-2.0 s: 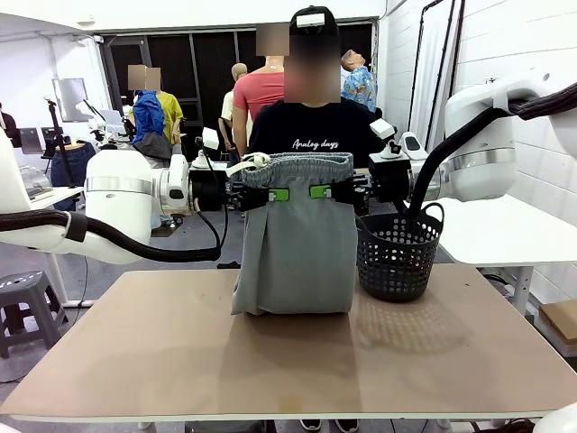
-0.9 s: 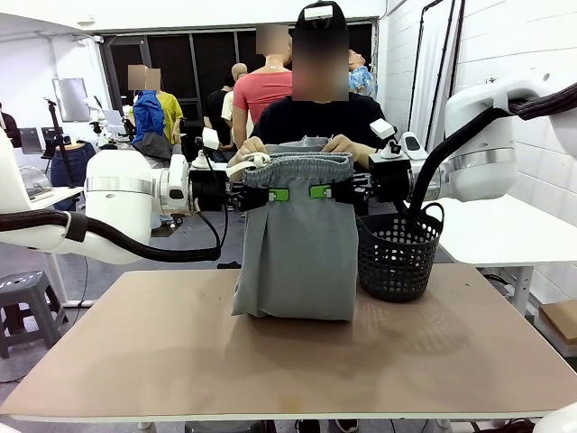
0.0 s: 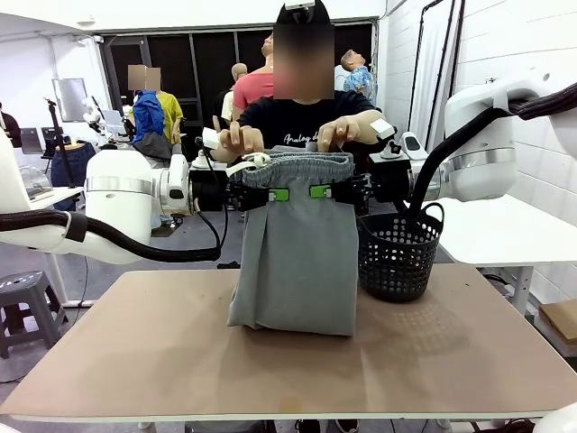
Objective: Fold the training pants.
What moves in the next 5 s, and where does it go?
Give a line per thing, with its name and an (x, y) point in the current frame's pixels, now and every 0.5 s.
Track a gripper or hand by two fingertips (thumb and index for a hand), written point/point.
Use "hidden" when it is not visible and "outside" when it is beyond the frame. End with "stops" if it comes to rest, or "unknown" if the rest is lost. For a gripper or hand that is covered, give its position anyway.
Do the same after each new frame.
hand on the left: (260, 148)/(259, 153) (257, 149)/(246, 154) (288, 123)/(268, 121) (294, 134)/(275, 129) (302, 147)/(292, 149) (309, 161)/(311, 171) stops
hand on the right: (322, 143)/(323, 152) (318, 152)/(323, 171) (316, 152)/(311, 158) (304, 142)/(311, 165) (326, 128)/(335, 148) (356, 114)/(365, 125) outside outside outside outside outside

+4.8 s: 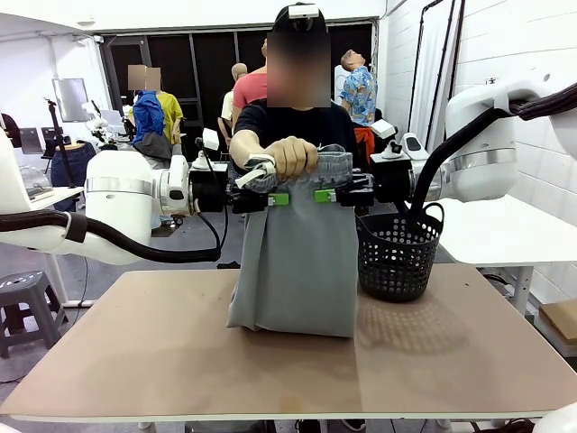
robot's left gripper: (289, 198)/(288, 191) (285, 202)/(283, 187) (282, 205)/(280, 188) (267, 216)/(263, 200) (254, 218)/(249, 202) (245, 214)/(239, 199) (246, 214)/(239, 198) (252, 216)/(246, 200) (254, 215)/(249, 200) (257, 217)/(252, 202) (259, 228)/(258, 212)
robot's right gripper: (312, 188)/(314, 195) (317, 184)/(321, 198) (319, 185)/(322, 198) (327, 194)/(331, 208) (339, 195)/(341, 209) (346, 191)/(345, 206) (343, 194)/(342, 209) (337, 200)/(340, 212) (336, 202)/(341, 214) (335, 216)/(340, 228) (330, 215)/(334, 227)

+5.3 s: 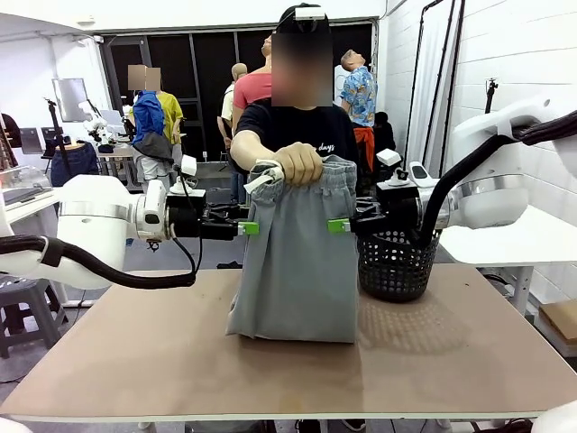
hand on the left: (314, 168)/(316, 180) (315, 167)/(316, 179) (316, 169)/(317, 180) (316, 170)/(317, 181) (316, 169)/(318, 180) (316, 170)/(317, 183) (315, 172)/(317, 186) (316, 170)/(325, 181) (319, 154)/(331, 155) (289, 198)/(295, 203) (252, 258)/(248, 271)
robot's left gripper: (260, 229)/(259, 213) (272, 225)/(271, 211) (279, 222)/(277, 208) (287, 225)/(285, 210) (299, 221)/(298, 210) (299, 213)/(297, 208) (294, 215)/(293, 214) stops
robot's right gripper: (324, 213)/(328, 226) (318, 209)/(322, 221) (314, 207)/(316, 219) (310, 207)/(312, 220) (307, 205)/(308, 215) (305, 207)/(305, 211) (305, 214)/(305, 216) stops

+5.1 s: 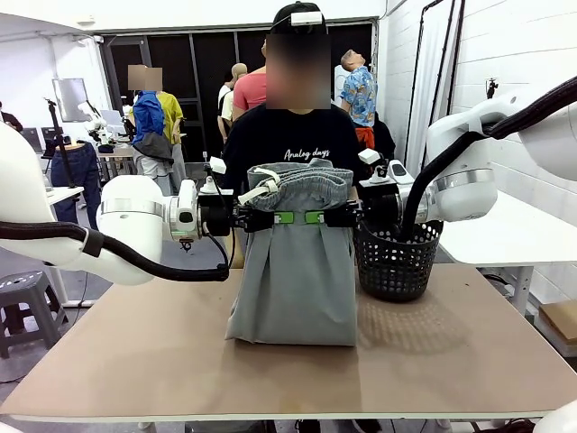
grey training pants: (296, 257) (296, 257) (296, 257) (296, 257) (296, 257) (296, 257) (295, 259) (292, 261) (289, 264) (296, 231) (301, 181)
black perforated basket: (398, 253) (398, 253) (398, 253) (398, 253) (398, 252) (402, 244) (414, 227) (429, 208) (447, 200) (460, 202) (465, 203)
hand on the left: (244, 270)/(239, 284) (249, 266)/(245, 281) outside outside (356, 219)/(361, 230) (363, 220)/(369, 231) (380, 210)/(388, 220) (401, 192)/(412, 201) (437, 184)/(449, 194) (459, 186)/(473, 198) (463, 186)/(478, 198)
hand on the right: outside outside outside outside outside outside outside outside (420, 175)/(433, 181) outside (442, 174)/(453, 181)
robot's left gripper: (294, 216)/(293, 215) (294, 216)/(293, 215) (294, 216)/(293, 215) (294, 216)/(293, 215) (294, 216)/(293, 215) (294, 216)/(293, 215) (294, 216)/(293, 215) (292, 220)/(291, 219) (281, 231)/(280, 230) (297, 183)/(296, 182) (306, 114)/(305, 113)
robot's right gripper: (305, 217)/(305, 218) (305, 217)/(305, 218) (305, 217)/(305, 218) (305, 217)/(305, 218) (305, 217)/(305, 218) (305, 217)/(305, 218) (305, 217)/(305, 218) (303, 220)/(303, 221) (294, 230)/(295, 231) (306, 184)/(307, 185) (313, 120)/(314, 121)

